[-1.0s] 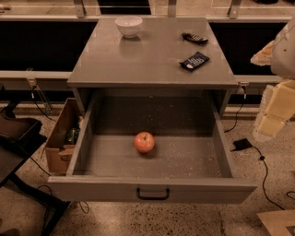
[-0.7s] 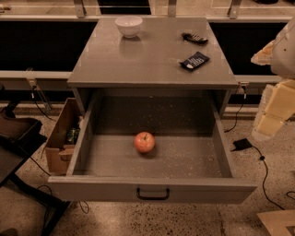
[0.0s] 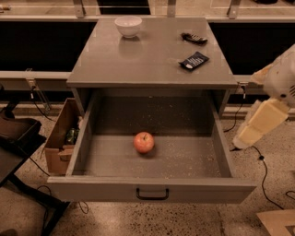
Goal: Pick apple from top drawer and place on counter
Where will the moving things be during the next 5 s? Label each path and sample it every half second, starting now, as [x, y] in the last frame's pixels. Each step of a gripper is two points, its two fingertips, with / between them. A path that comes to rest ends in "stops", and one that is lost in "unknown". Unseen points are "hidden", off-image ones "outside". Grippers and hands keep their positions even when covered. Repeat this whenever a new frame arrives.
red apple: [144, 142] [144, 142] [144, 142] [144, 142] [144, 142] [144, 142] [144, 142] [142, 143] [135, 145] [141, 120] [146, 81]
robot gripper: [237, 144]/[252, 78] [207, 154]/[228, 101] [192, 141]/[217, 93] [179, 146]/[206, 101] [159, 145]/[185, 107] [144, 144]/[168, 112] [136, 150]/[157, 120] [129, 154]/[147, 128] [124, 154]/[137, 136] [131, 129]/[144, 111] [136, 92]/[148, 70]

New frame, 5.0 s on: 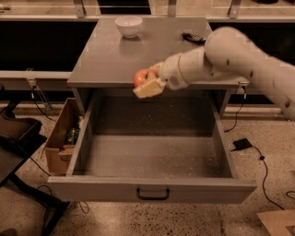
red apple: [146, 81] [143, 55] [135, 39] [126, 33] [119, 47] [113, 56] stops
robot gripper: [136, 92]/[148, 70] [135, 68]/[146, 44] [127, 51]/[138, 30] [118, 43]/[129, 25] [110, 54]/[121, 39] [104, 61]/[116, 48] [105, 61]/[116, 48] [104, 63]/[117, 46] [101, 68]/[121, 40] [101, 67]/[122, 37] [111, 56]/[133, 26]

